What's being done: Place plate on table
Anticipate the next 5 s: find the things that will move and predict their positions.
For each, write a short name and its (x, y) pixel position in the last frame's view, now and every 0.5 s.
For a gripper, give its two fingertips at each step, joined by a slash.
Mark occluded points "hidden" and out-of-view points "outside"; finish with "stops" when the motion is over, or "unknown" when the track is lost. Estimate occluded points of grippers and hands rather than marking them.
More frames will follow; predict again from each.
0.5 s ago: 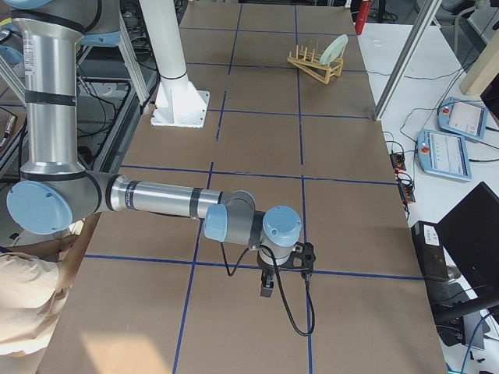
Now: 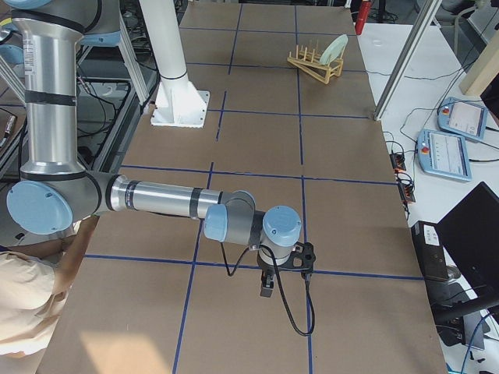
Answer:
pale green plate: (334, 50) (334, 50) (334, 50) (334, 50) (334, 50) (334, 50) (334, 50) (335, 46) (337, 42) (334, 38) (326, 36)
right gripper: outside outside outside (322, 9)/(337, 2) (328, 21)/(342, 12) (332, 34)/(346, 24) (335, 38)/(348, 30) (340, 35)/(349, 29) (345, 28)/(350, 25) (345, 26)/(347, 23) (340, 26)/(342, 23)

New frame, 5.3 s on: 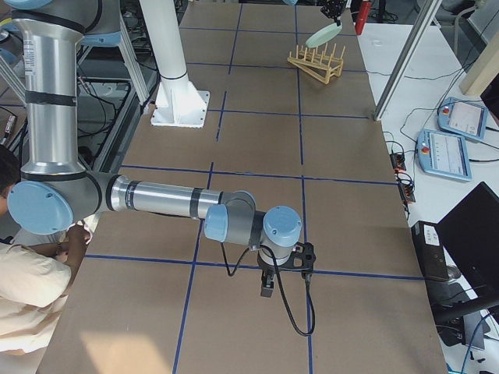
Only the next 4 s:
pale green plate: (324, 35) (286, 73) (273, 83) stops
right gripper: (338, 26)/(340, 23) (298, 76)/(301, 76) (283, 91)/(287, 89) (288, 71)/(292, 70) (298, 45)/(301, 44) (306, 22)/(309, 21) outside outside outside

